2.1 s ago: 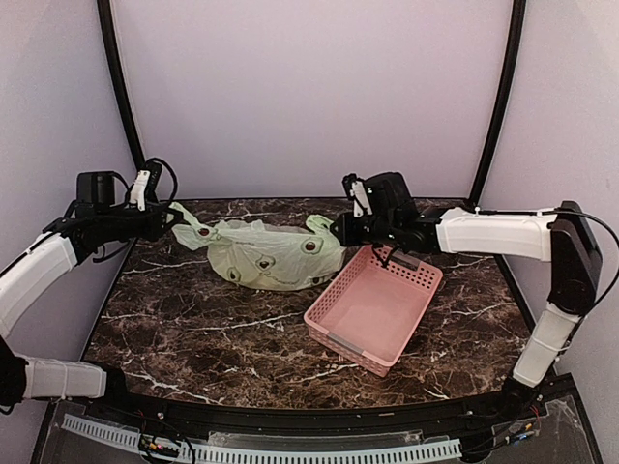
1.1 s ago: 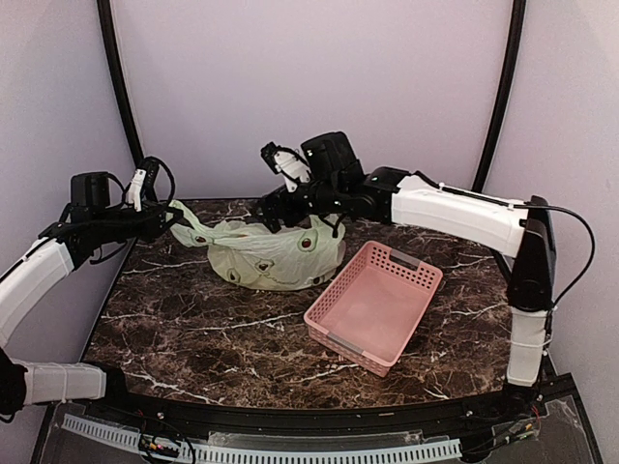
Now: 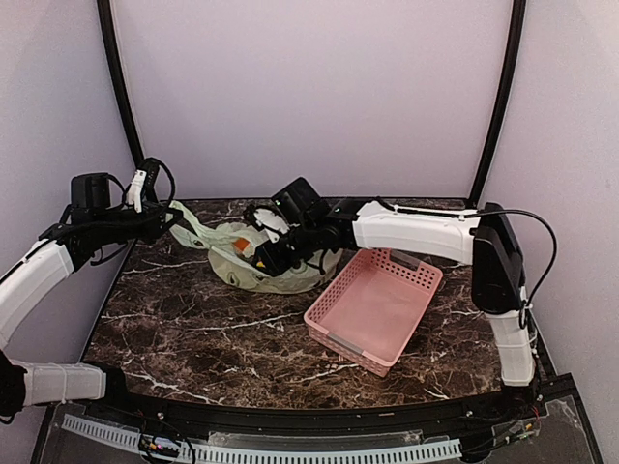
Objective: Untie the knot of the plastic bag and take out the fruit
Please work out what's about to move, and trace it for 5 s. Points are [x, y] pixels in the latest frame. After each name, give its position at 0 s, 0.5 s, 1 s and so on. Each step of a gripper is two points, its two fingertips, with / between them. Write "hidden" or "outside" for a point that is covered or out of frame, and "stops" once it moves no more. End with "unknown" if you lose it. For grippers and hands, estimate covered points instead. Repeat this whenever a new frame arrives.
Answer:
light green plastic bag: [268, 255] [267, 258] [268, 257] [269, 257] [269, 244] [270, 240] stops
robot's left gripper: [181, 213]/[181, 214] [180, 213]/[180, 214] [183, 213]/[183, 213] [184, 213]/[184, 213] [186, 214]/[186, 214] [164, 161]/[178, 165] [210, 171]/[227, 171] [229, 193]/[255, 204] [224, 211]/[249, 225] [236, 218]/[236, 219] [225, 200]/[226, 201]
robot's right gripper: [253, 269]/[263, 262] [256, 284]/[271, 275] [238, 249]/[263, 234] [261, 257]/[284, 245] [275, 191]/[275, 191] [274, 180]/[274, 180] [271, 189]/[271, 189] [270, 190]/[270, 190] [271, 189]/[271, 189] [271, 190]/[271, 190] [275, 188]/[284, 185]

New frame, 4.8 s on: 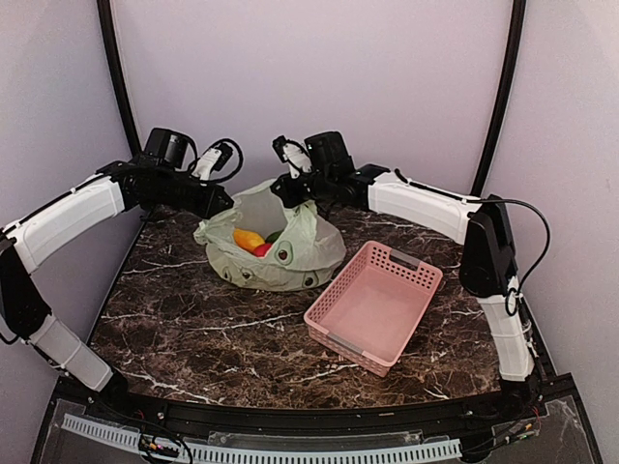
light green plastic bag: [272, 240] [265, 237] [265, 235] [262, 239] [261, 241] [261, 242] [260, 243] [257, 243] [258, 234] [258, 234] [254, 242]
red-orange oval fruit: hidden hidden hidden hidden hidden hidden hidden [292, 240] [290, 239] [285, 242] [281, 247]
robot's left gripper: [231, 203]/[231, 204] [206, 198]/[207, 198] [203, 196]/[204, 196] [196, 196]/[196, 196] [196, 195]/[196, 195] [197, 194]/[198, 195] [190, 192]/[191, 192] [169, 184]/[169, 184] [185, 159]/[185, 159] [195, 157]/[205, 157] [168, 181]/[192, 177]
robot's right gripper: [272, 190]/[274, 189] [287, 187]/[306, 181] [311, 188]/[338, 182] [308, 212]/[342, 201] [242, 194]/[267, 179] [223, 228]/[232, 221] [267, 253]/[292, 243] [303, 257]/[337, 248] [284, 212]/[320, 206] [285, 239]/[316, 232] [266, 239]/[296, 233]

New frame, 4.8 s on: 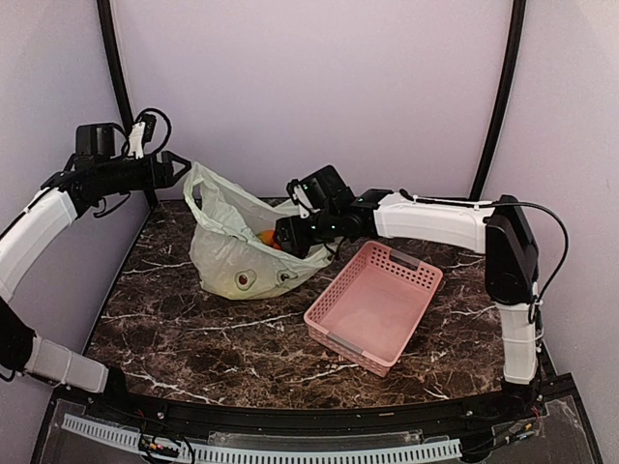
light green plastic bag: [255, 242] [249, 244] [246, 246] [248, 246] [279, 227] [290, 223] [291, 225] [283, 239] [280, 248] [281, 253] [282, 253]
round red fruit: hidden hidden [251, 263] hidden hidden hidden hidden hidden hidden hidden [293, 263]
long orange fruit: hidden hidden hidden hidden hidden hidden hidden [260, 251] [265, 254] [272, 257] [276, 258]
green and orange mango: [268, 240] hidden hidden [255, 246] hidden hidden hidden hidden hidden hidden hidden
robot's left gripper: [168, 168]/[191, 165] [187, 209]/[207, 200] [199, 220]/[216, 210] [210, 222]/[210, 222] [216, 207]/[217, 207] [222, 214]/[222, 214] [220, 216]/[220, 216] [218, 236]/[218, 236] [219, 268]/[220, 268] stops
robot's right gripper: [274, 239]/[304, 233] [240, 235]/[269, 228] [221, 247]/[249, 236] [235, 245]/[266, 233] [327, 185]/[359, 188] [281, 215]/[307, 210] [260, 213]/[274, 203] [264, 231]/[277, 228] [272, 293]/[281, 290] [261, 254]/[278, 249] [282, 263]/[299, 259]

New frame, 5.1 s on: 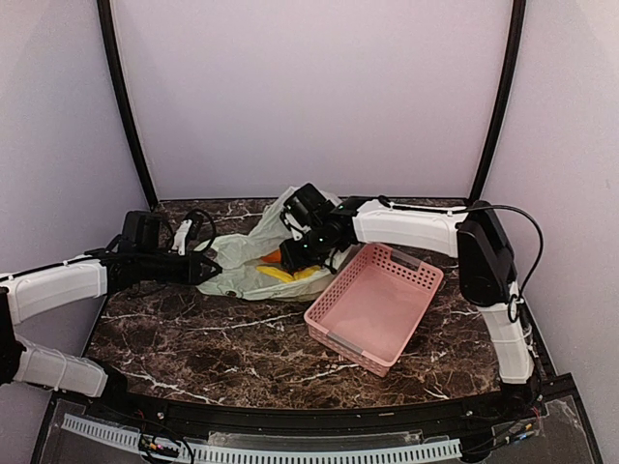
light green plastic bag: [282, 252] [282, 255] [282, 255] [281, 255] [279, 255] [278, 255] [281, 250] [281, 246] [275, 245] stops
long yellow fruit: [276, 274] [275, 272] [274, 271] [273, 271] [273, 271] [273, 269] [272, 249] [274, 246] [276, 227] [309, 235] [353, 264]
round red fruit: [293, 264] hidden hidden hidden hidden hidden [292, 259] hidden [283, 254] stops
long orange fruit: [277, 257] [277, 258] [278, 258] hidden hidden hidden [260, 249] stops
robot's left gripper: [221, 269]/[221, 269] [221, 271]/[222, 271] [221, 271]/[222, 271] [222, 270]/[222, 270] [223, 270]/[223, 270] [223, 258]/[224, 258] [225, 251]/[225, 251] [217, 250]/[218, 250] [197, 242]/[197, 242] stops
robot's right gripper: [283, 265]/[302, 261] [290, 275]/[315, 269] [288, 274]/[319, 268] [269, 276]/[294, 264] [263, 279]/[280, 266] [266, 276]/[277, 268] [265, 260]/[277, 252] [269, 239]/[281, 232] [269, 235]/[277, 228] [322, 209]/[333, 204] [382, 261]/[395, 260]

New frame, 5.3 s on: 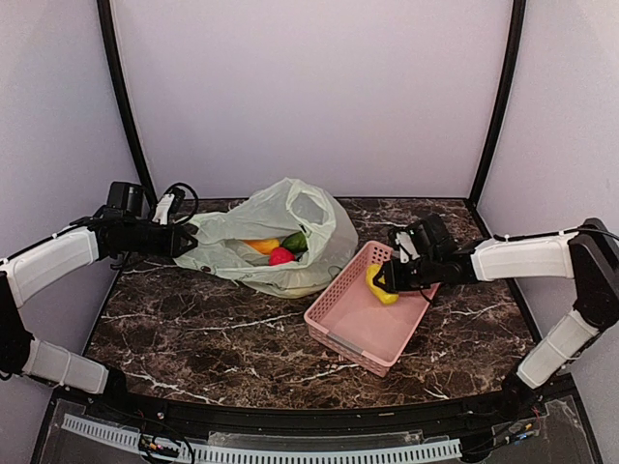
light green plastic bag: [274, 243] [274, 243] [274, 243] [274, 243] [270, 247] [268, 247] [266, 247] [266, 248] [264, 249] [261, 255] [259, 263]
green and orange mango: [297, 243] [297, 243] [297, 243] [297, 243] [295, 246] [294, 247] [293, 247] [293, 247] [294, 247] [274, 254] [249, 262]
dark purple grapes: [301, 256] [301, 256] [301, 256] [300, 257] [298, 260] [298, 260] [298, 260] [298, 260] hidden hidden [277, 255]
robot's left gripper: [196, 243]/[196, 243] [196, 243]/[196, 243] [195, 243]/[196, 243] [196, 241]/[196, 241] [190, 249]/[194, 250] [168, 209]/[190, 211] [215, 210]/[239, 211] [235, 208]/[260, 208] [253, 216]/[253, 216] [223, 179]/[224, 180] [218, 222]/[218, 222]
robot's right gripper: [375, 280]/[389, 280] [369, 277]/[383, 277] [365, 272]/[388, 274] [362, 259]/[393, 263] [312, 233]/[344, 229] [308, 241]/[338, 238] [312, 245]/[332, 244] [313, 247]/[330, 246] [319, 244]/[323, 244] [310, 192]/[310, 192] [329, 227]/[329, 227]

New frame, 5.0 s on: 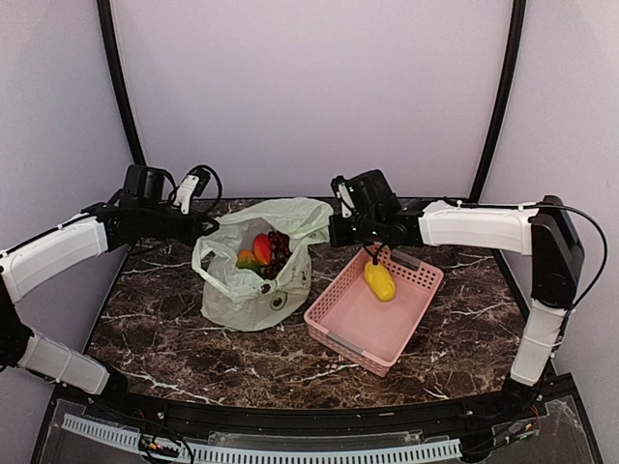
light green plastic bag: [259, 263] [260, 261] [261, 259] [246, 270] [249, 279] [252, 282] stops
small yellow fruit: [281, 277] [282, 277] [283, 277] [268, 296] [267, 300] [267, 300] [266, 301] [263, 300] [256, 293] [249, 286] [234, 257]
red-orange oval fruit: [262, 248] hidden hidden [264, 254] [263, 257] [262, 261] [262, 264] [262, 265] [261, 262] [260, 259] hidden
dark purple grapes: [277, 255] hidden hidden hidden hidden hidden hidden hidden hidden hidden [271, 277]
robot's left gripper: [218, 225]/[218, 225] [212, 214]/[213, 214] [213, 214]/[214, 215] [206, 213]/[207, 214] [206, 229]/[207, 229] [211, 234]/[212, 234] [213, 235]/[213, 235] [213, 235]/[213, 236] [213, 236]/[213, 236] [212, 236]/[212, 236] [211, 241]/[212, 241]
robot's right gripper: [330, 229]/[331, 229] [299, 215]/[324, 207] [227, 264]/[245, 254] [217, 352]/[228, 340] [243, 296]/[263, 281] [249, 281]/[269, 269] [260, 293]/[284, 283] [261, 296]/[286, 286] [259, 293]/[281, 285] [247, 286]/[267, 278] [234, 259]/[250, 249]

